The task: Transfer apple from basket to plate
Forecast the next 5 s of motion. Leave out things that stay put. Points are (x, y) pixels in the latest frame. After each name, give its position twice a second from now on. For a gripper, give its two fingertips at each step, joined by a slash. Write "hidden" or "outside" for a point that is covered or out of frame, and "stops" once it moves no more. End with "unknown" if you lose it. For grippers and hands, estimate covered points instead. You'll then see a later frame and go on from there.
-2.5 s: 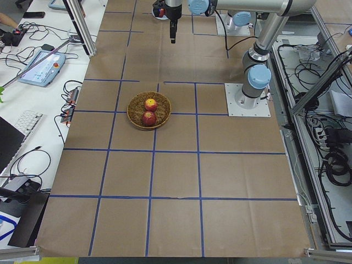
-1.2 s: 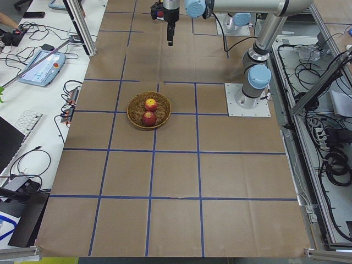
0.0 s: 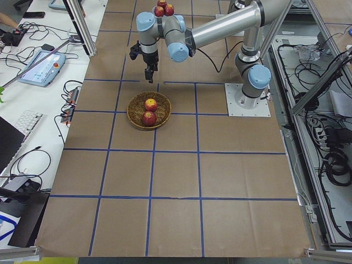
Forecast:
red and yellow apple: (151, 105) (151, 105) (151, 105) (151, 105) (150, 105) (150, 104) (154, 83) (157, 63) (161, 53) (163, 48) (162, 49)
right gripper: (150, 83)/(151, 76) (147, 93)/(148, 86) (144, 103)/(146, 95) (144, 108)/(146, 100) (145, 108)/(147, 101) (146, 108)/(148, 102) (151, 87)/(152, 80) (156, 66)/(157, 61) (161, 56)/(161, 51) (163, 51)/(163, 46) (162, 53)/(163, 48)

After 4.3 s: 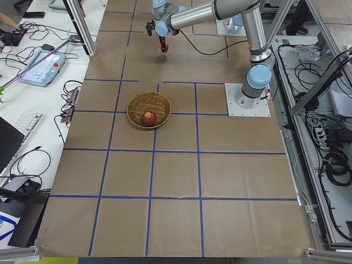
right gripper: (163, 51)/(163, 46) (163, 52)/(163, 47) (162, 54)/(162, 48) (162, 53)/(162, 47) (163, 47)/(163, 41) (166, 40)/(167, 35) (171, 40)/(172, 35) (177, 39)/(178, 34) (180, 38)/(180, 33) stops
left gripper: outside outside outside outside outside outside outside (156, 29)/(157, 24) (157, 36)/(157, 31) (158, 49)/(159, 44) (159, 54)/(160, 49)

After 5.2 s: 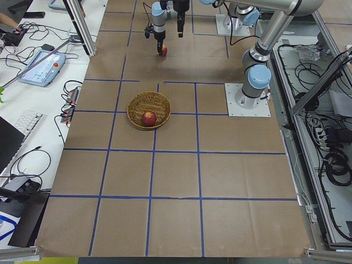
red and yellow apple: (162, 51) hidden hidden hidden (164, 7) stops
left gripper: (160, 54)/(161, 49) outside outside outside (163, 9)/(164, 5) (163, 9)/(164, 5) (163, 9)/(164, 5) outside outside outside outside

